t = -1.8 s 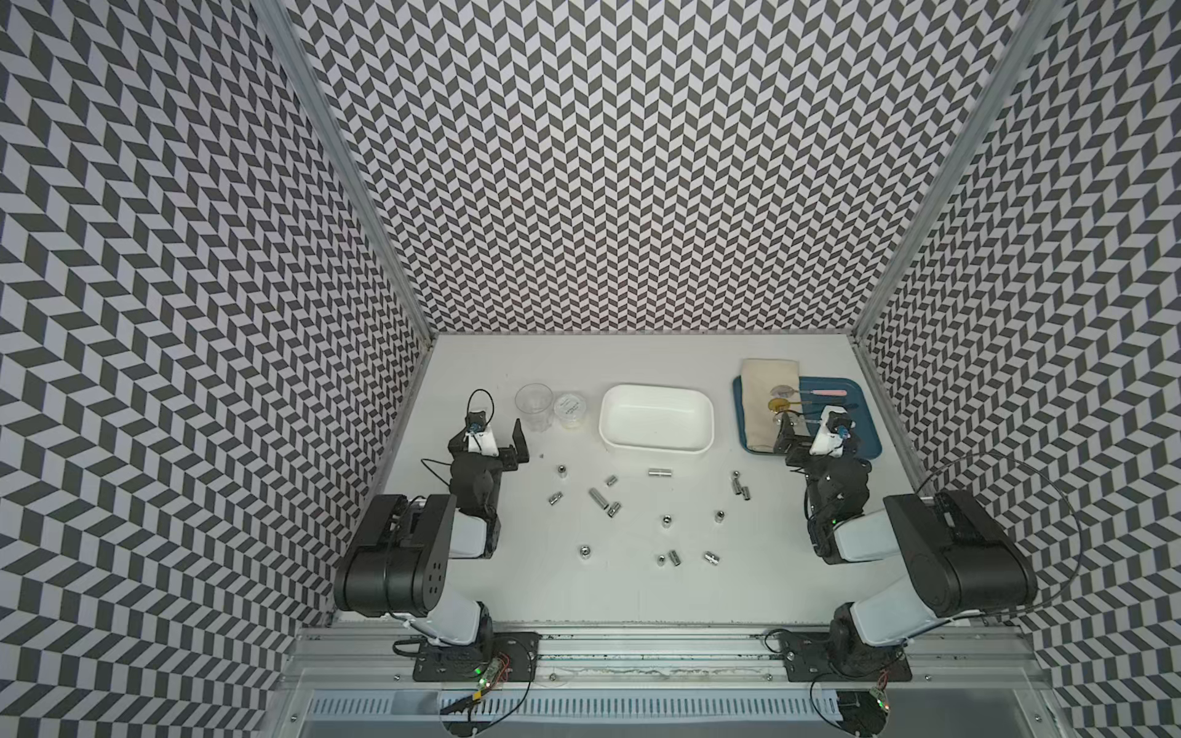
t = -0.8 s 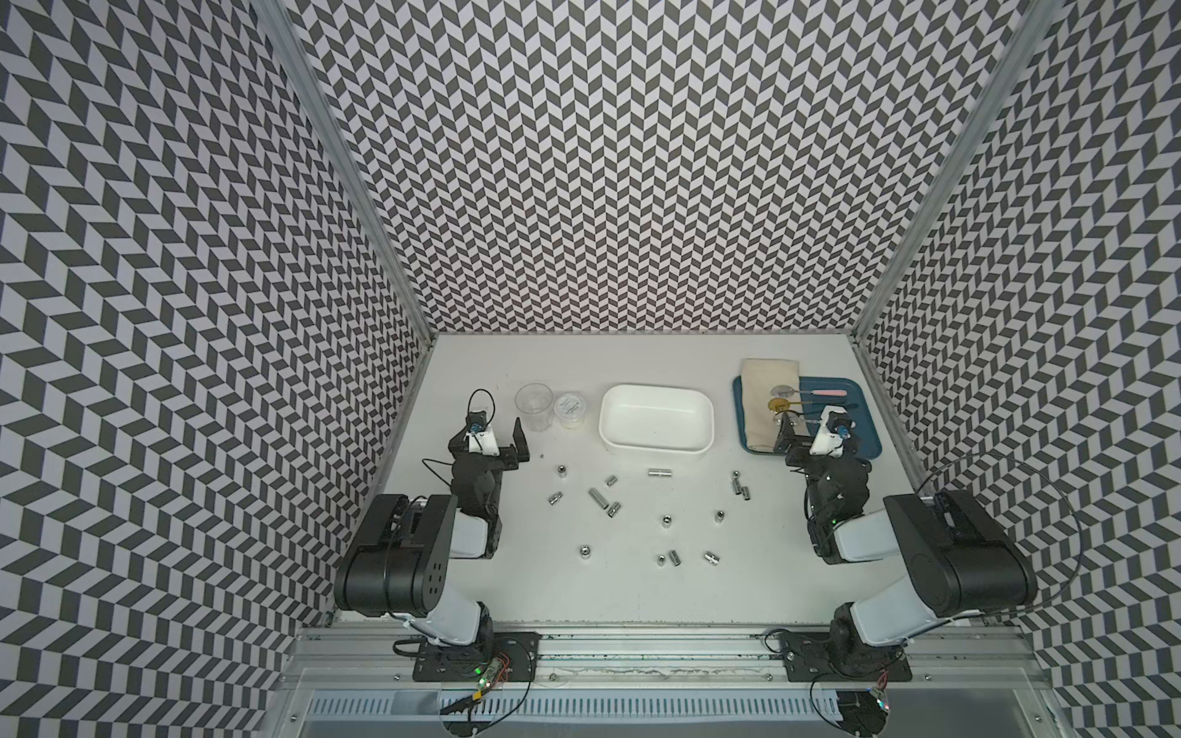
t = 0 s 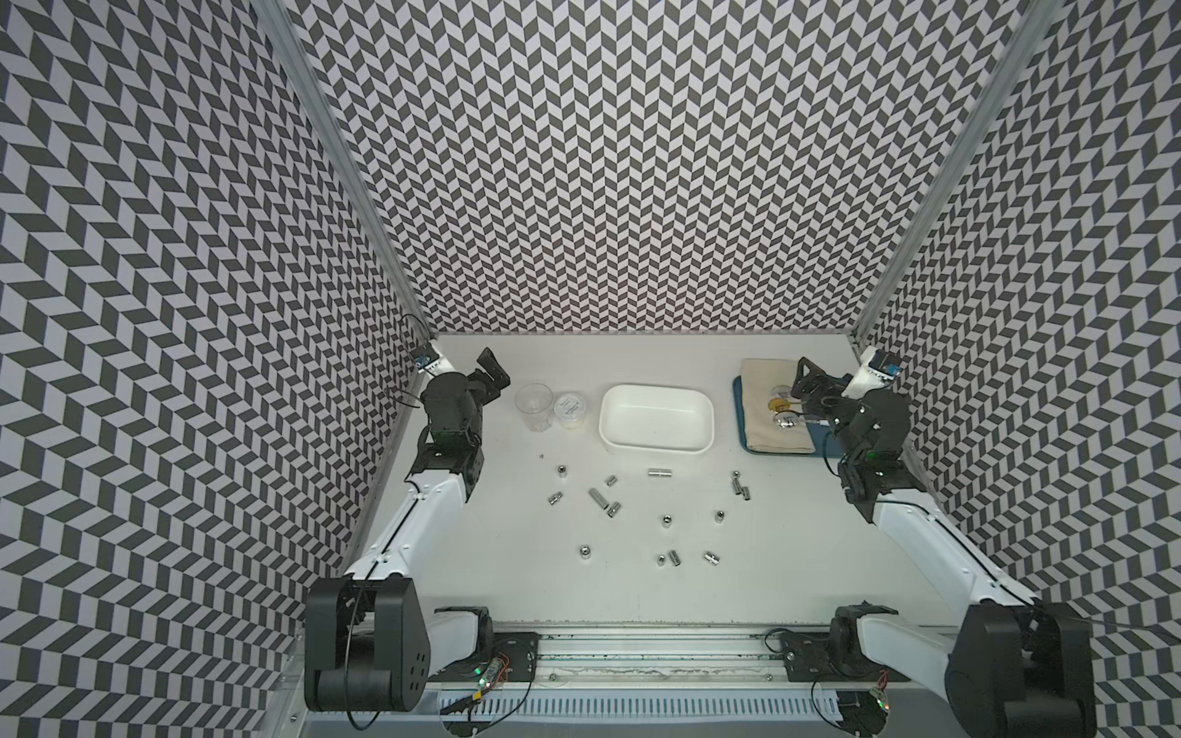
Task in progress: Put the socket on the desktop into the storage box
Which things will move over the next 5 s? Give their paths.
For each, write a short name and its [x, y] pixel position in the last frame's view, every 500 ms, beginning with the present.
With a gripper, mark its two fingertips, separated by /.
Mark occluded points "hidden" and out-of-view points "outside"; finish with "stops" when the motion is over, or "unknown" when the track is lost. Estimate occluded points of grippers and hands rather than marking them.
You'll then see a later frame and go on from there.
robot's left gripper: [448, 376]/[489, 351] [542, 417]/[576, 407] [584, 456]/[616, 454] [589, 461]/[621, 462] [589, 466]/[621, 467] [591, 468]/[623, 469] [592, 468]/[624, 470] [593, 469]/[625, 471] [589, 469]/[621, 470] [578, 476]/[611, 475] [575, 478]/[608, 477]
robot's right gripper: [804, 360]/[845, 376] [772, 386]/[797, 399] [722, 423]/[746, 428] [724, 441]/[746, 444] [722, 457]/[744, 458] [725, 472]/[746, 473] [729, 476]/[740, 476] [729, 474]/[738, 474] [726, 440]/[734, 440] [693, 421]/[701, 420] [683, 431]/[693, 430]

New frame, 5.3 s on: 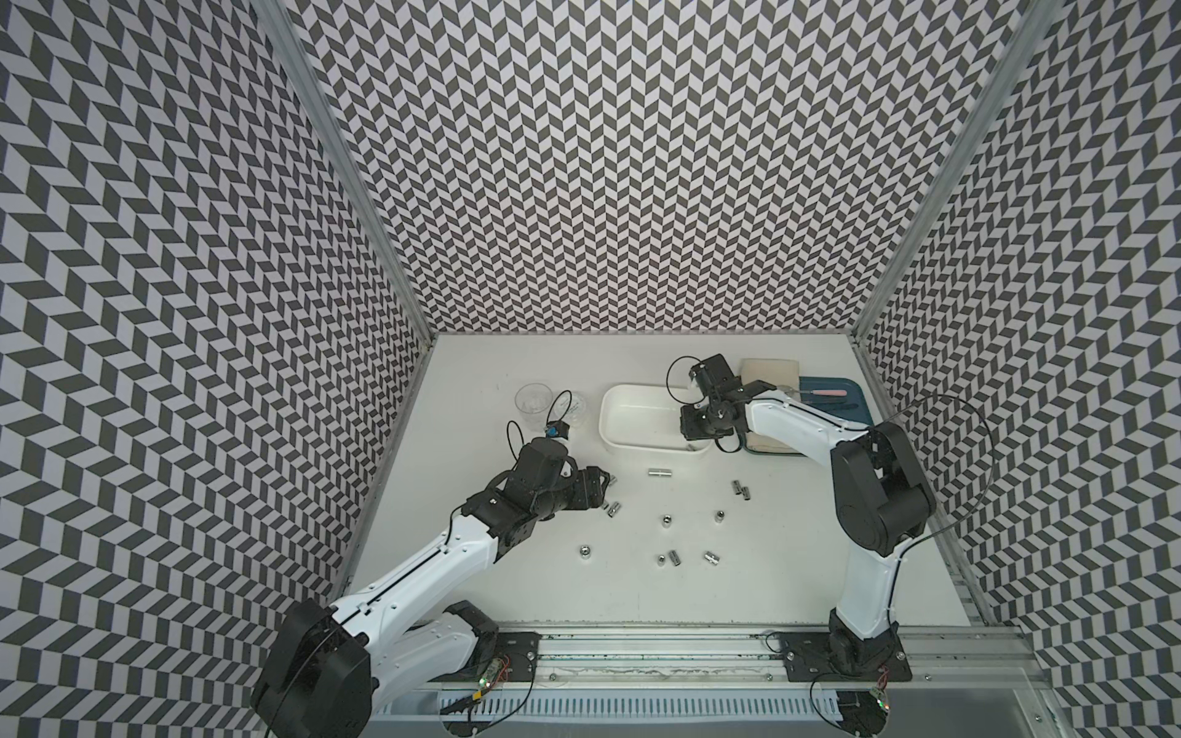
robot's left gripper: [575, 479]/[608, 477] [578, 483]/[611, 483] [611, 492]/[642, 497] [628, 497]/[659, 504] [627, 496]/[658, 503] [627, 495]/[657, 502] [626, 496]/[656, 503] [626, 496]/[656, 503] [625, 495]/[656, 502] [609, 484]/[640, 487] [580, 476]/[610, 473]
robot's right gripper: [681, 429]/[694, 428] [691, 423]/[708, 422] [721, 454]/[740, 453] [728, 472]/[746, 472] [728, 481]/[745, 481] [726, 483]/[743, 483] [725, 486]/[739, 486] [724, 487]/[735, 487] [724, 486]/[732, 486] [719, 475]/[727, 475] [696, 428]/[704, 428]

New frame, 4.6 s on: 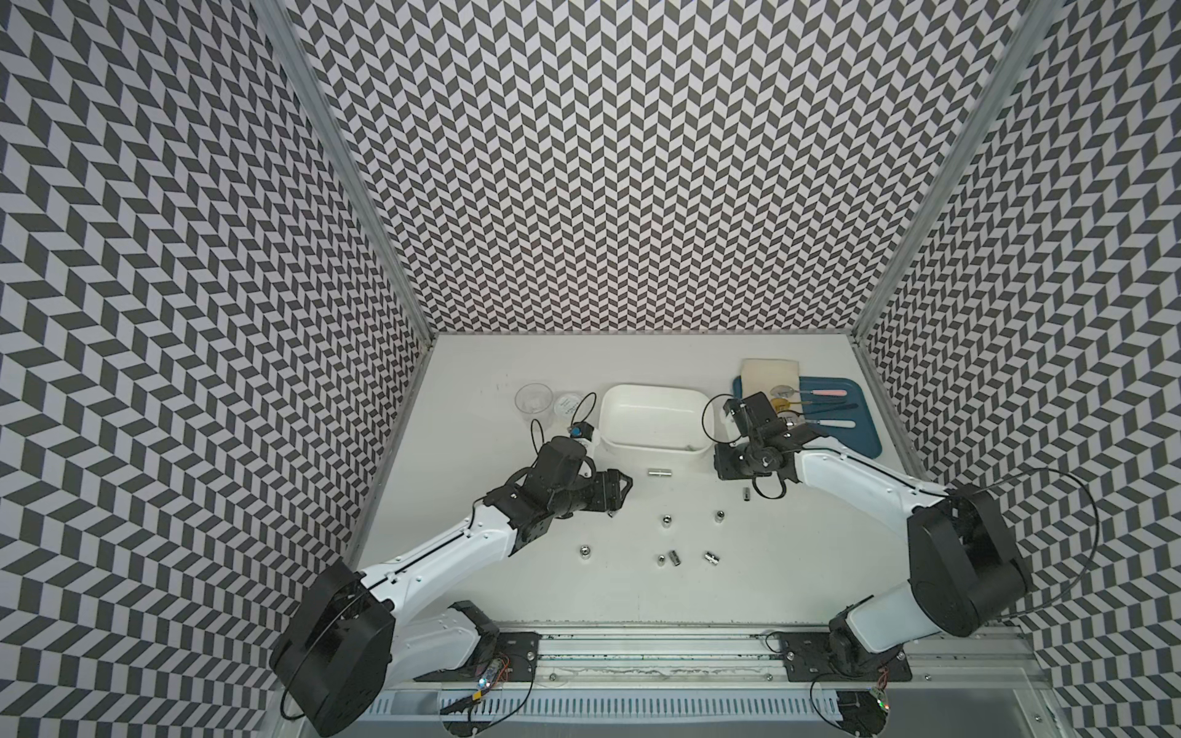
robot's left gripper: [601, 482]/[632, 483] [578, 476]/[607, 472] [575, 481]/[603, 476] [574, 482]/[602, 477] [575, 483]/[604, 478] [594, 493]/[622, 491] [628, 498]/[656, 503] [640, 504]/[668, 511] stops
robot's right gripper: [716, 466]/[723, 465] [690, 424]/[698, 423] [670, 424]/[677, 424] [666, 429]/[673, 428] [664, 430]/[676, 429] [680, 424]/[696, 422] [731, 451]/[750, 451] [741, 469]/[760, 470] [741, 482]/[759, 483] [739, 490]/[754, 490] [739, 492]/[748, 492]

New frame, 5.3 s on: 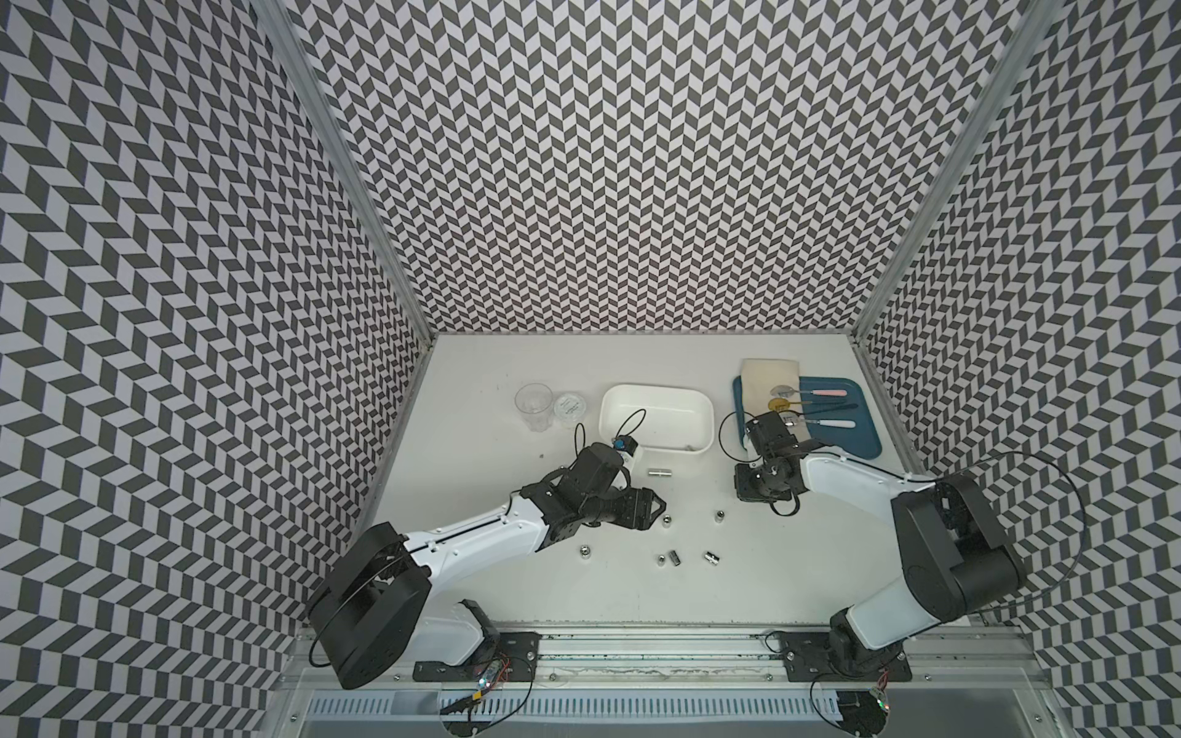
robot's left gripper: [637, 501]/[665, 507] [621, 484]/[650, 487] [592, 477]/[621, 475] [577, 477]/[605, 473] [575, 483]/[603, 478] [572, 486]/[600, 481] [571, 486]/[599, 480] [568, 486]/[595, 480] [565, 479]/[591, 473] [556, 467]/[581, 461] [545, 467]/[567, 460]
robot's right gripper: [740, 492]/[747, 492] [732, 473]/[739, 473] [705, 428]/[713, 428] [677, 419]/[683, 419] [662, 416]/[668, 415] [657, 417]/[666, 417] [657, 418]/[668, 417] [663, 416]/[676, 414] [671, 422]/[683, 420] [665, 446]/[677, 442] [653, 487]/[663, 480]

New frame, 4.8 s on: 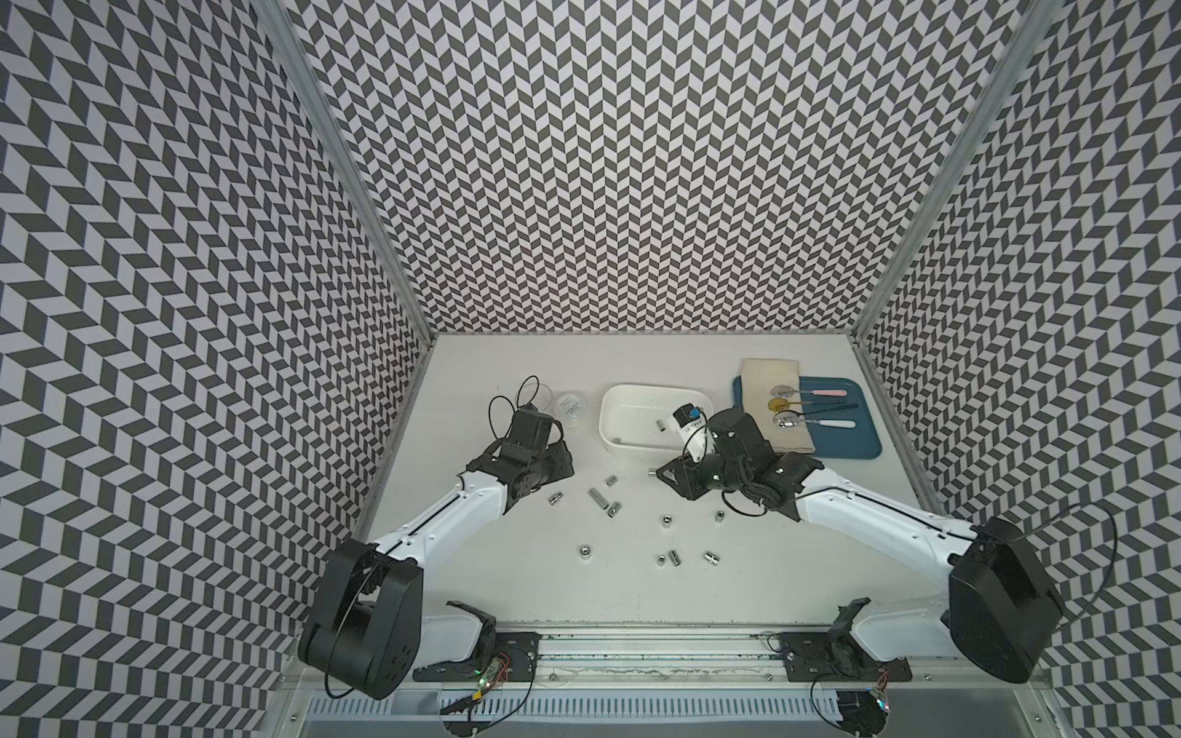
robot's left gripper: [546, 465]/[569, 457] [547, 469]/[566, 462] [549, 472]/[565, 466] [554, 471]/[563, 468] [563, 466]/[570, 463] [596, 428]/[604, 426] [617, 410]/[625, 409] [625, 409]/[632, 408] [620, 414]/[634, 413] [619, 411]/[635, 410] [618, 429]/[636, 427]
robot's right gripper: [656, 474]/[668, 468] [657, 497]/[667, 490] [659, 499]/[670, 492] [660, 497]/[671, 491] [661, 497]/[672, 491] [665, 488]/[676, 482] [671, 487]/[683, 481] [673, 485]/[685, 480] [676, 486]/[688, 481] [683, 485]/[697, 480] [698, 473]/[714, 470]

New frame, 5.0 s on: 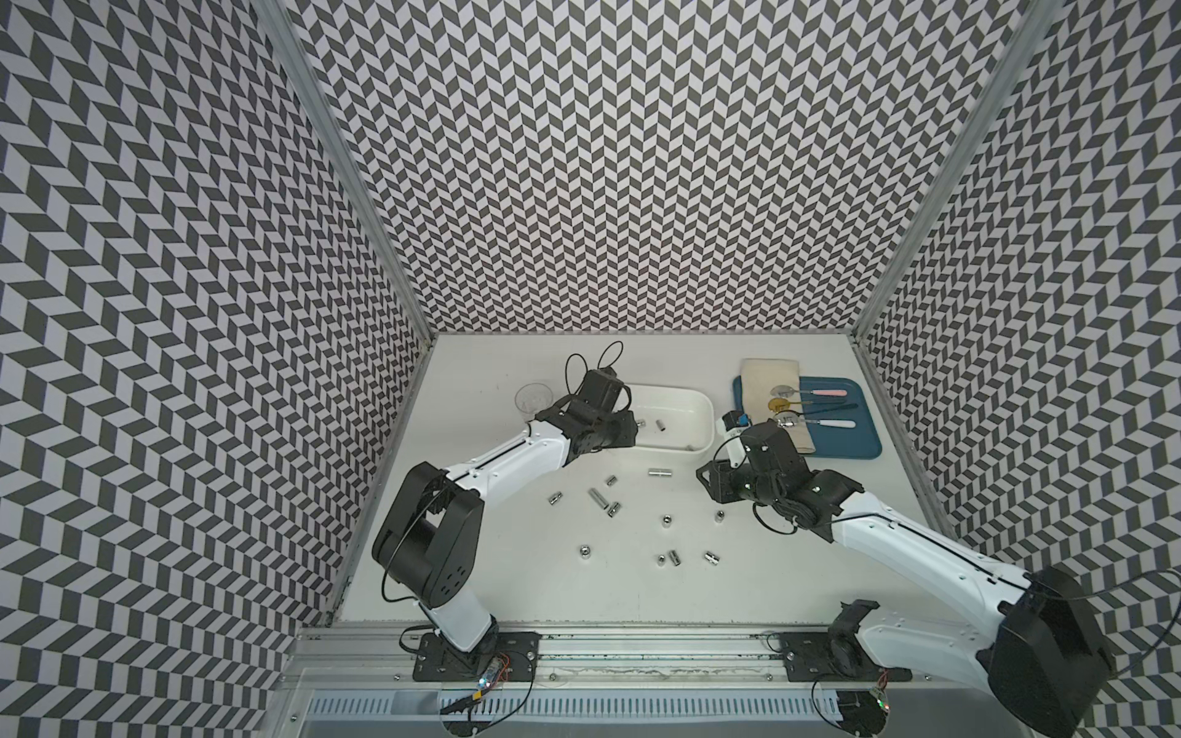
robot's left gripper: [618, 429]/[636, 427] [617, 469]/[635, 469] [619, 493]/[637, 493] [621, 492]/[639, 493] [619, 496]/[637, 497] [619, 497]/[637, 498] [618, 497]/[636, 497] [608, 484]/[626, 483] [594, 480]/[612, 478] [590, 487]/[608, 484] [588, 489]/[606, 486]
robot's right gripper: [698, 473]/[714, 470] [710, 484]/[727, 483] [710, 497]/[727, 496] [708, 512]/[725, 510] [714, 520]/[725, 519] [713, 518]/[724, 517] [714, 514]/[721, 513] [692, 461]/[700, 460] [687, 425]/[694, 425] stops

